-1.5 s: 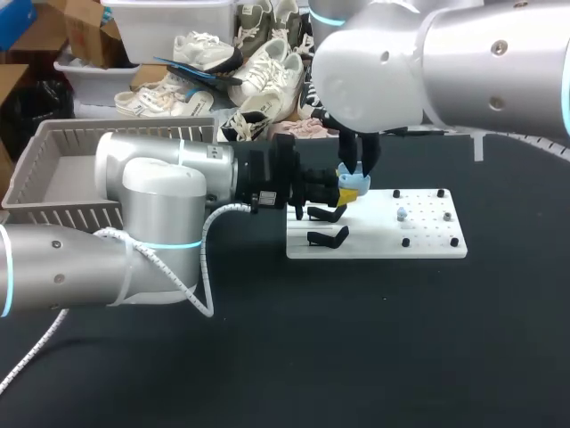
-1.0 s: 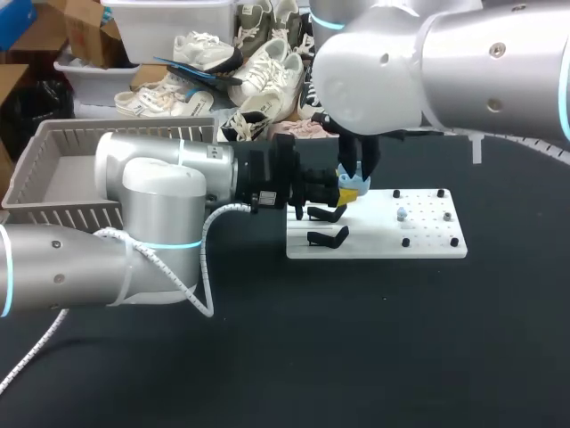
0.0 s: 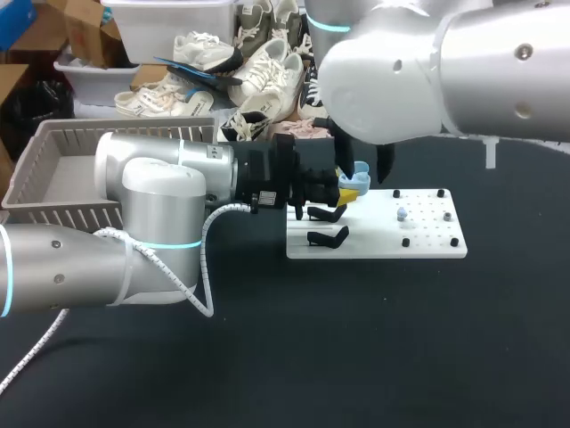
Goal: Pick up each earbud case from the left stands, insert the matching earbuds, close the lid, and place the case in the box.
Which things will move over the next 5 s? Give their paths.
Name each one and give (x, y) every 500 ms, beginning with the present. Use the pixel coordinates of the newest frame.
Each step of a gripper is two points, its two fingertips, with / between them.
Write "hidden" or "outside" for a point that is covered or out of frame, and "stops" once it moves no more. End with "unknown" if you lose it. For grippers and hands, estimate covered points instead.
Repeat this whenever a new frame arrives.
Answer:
light blue earbud case: (354, 179) (354, 179) (354, 179) (354, 179) (354, 179) (354, 179) (354, 179) (354, 177) (346, 180) (337, 183) (333, 185)
light blue earbud: (360, 177) (360, 177) (360, 177) (360, 177) (360, 177) (360, 177) (360, 177) (361, 176) (353, 179) (344, 182) (340, 183)
robot's left gripper: (354, 183)/(356, 193) (354, 183)/(356, 193) (354, 183)/(356, 193) (354, 183)/(356, 193) (354, 183)/(356, 193) (354, 183)/(356, 193) (354, 183)/(356, 193) (354, 182)/(357, 192) (349, 182)/(351, 193) (336, 186)/(339, 198) (333, 189)/(336, 200)
robot's right gripper: (356, 177)/(382, 180) (387, 180)/(417, 184) (408, 196)/(436, 204) (408, 197)/(433, 209) (400, 199)/(423, 212) (390, 199)/(413, 211) (391, 202)/(413, 214) (391, 201)/(412, 212) (396, 201)/(417, 213) (392, 202)/(412, 213) (390, 204)/(411, 215)

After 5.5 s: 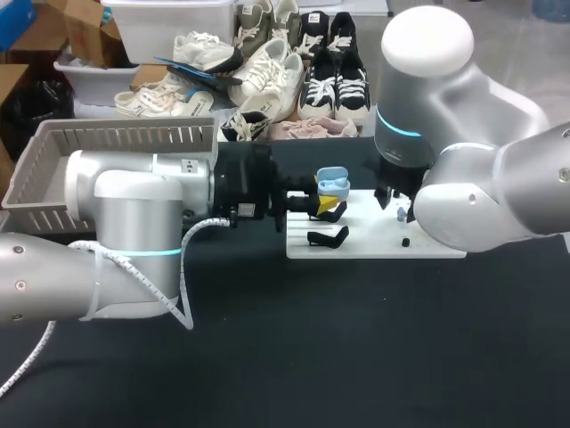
light blue earbud: (402, 213) (402, 213) (402, 213) (401, 213) (401, 211) (405, 210) (427, 215) (444, 225) (439, 227) (400, 198) (366, 182)
robot's right gripper: (389, 207)/(410, 219) (394, 210)/(410, 219) (395, 213)/(407, 219) (399, 214)/(406, 218) (399, 213)/(406, 217) (404, 211)/(411, 214) (424, 217)/(433, 218) (438, 228)/(448, 227) (432, 230)/(442, 228) (393, 199)/(402, 196) (359, 182)/(367, 177)

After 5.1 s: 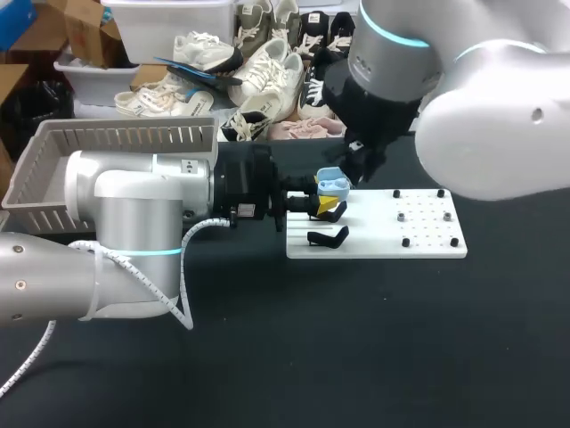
light blue earbud: (360, 179) (346, 176) (337, 177) (336, 178) stops
robot's right gripper: (354, 181)/(362, 177) (342, 176)/(349, 171) (331, 177)/(338, 173) (331, 179)/(338, 175) stops

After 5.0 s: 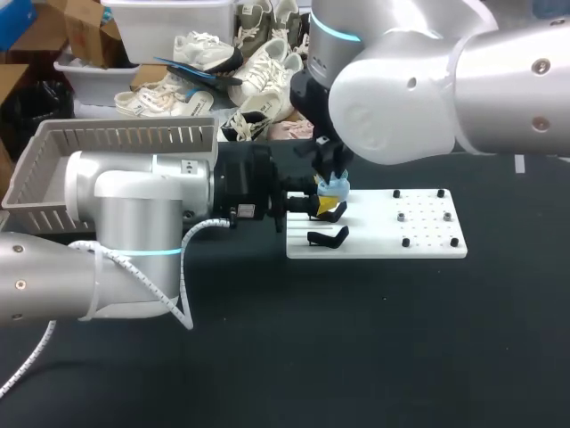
robot's right gripper: (327, 179)/(334, 175) (324, 182)/(331, 178) (325, 184)/(332, 180) (322, 184)/(334, 177) (328, 164)/(341, 158) (335, 151)/(350, 145) (331, 162)/(345, 157) (333, 162)/(347, 158) (333, 165)/(348, 161) (334, 154)/(350, 150) (332, 159)/(348, 156)

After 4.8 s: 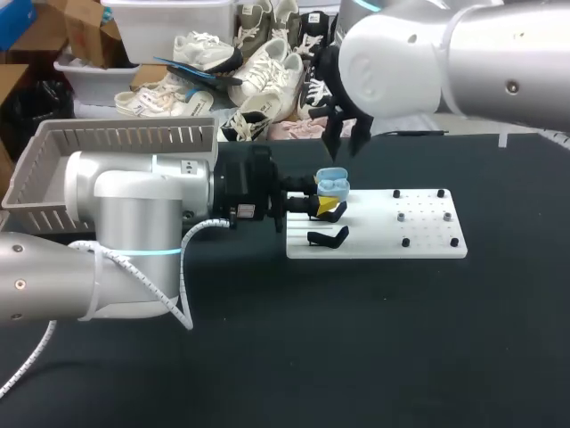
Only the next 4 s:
light blue earbud case: (333, 185) (333, 185) (333, 187) (330, 187) (303, 175) (238, 155) (197, 156) (173, 160) (172, 193)
robot's left gripper: (333, 189)/(336, 200) (333, 189)/(336, 200) (333, 189)/(336, 200) (333, 189)/(336, 200) (303, 175)/(306, 186) (233, 151)/(237, 163) (194, 156)/(200, 166) (169, 162)/(175, 171) (160, 154)/(171, 174)
robot's right gripper: (334, 156)/(350, 153) (333, 164)/(349, 161) (334, 168)/(350, 165) (341, 156)/(358, 155) (382, 158)/(402, 158) (395, 172)/(415, 172) (404, 181)/(426, 182) (410, 191)/(431, 192) (402, 192)/(424, 193)

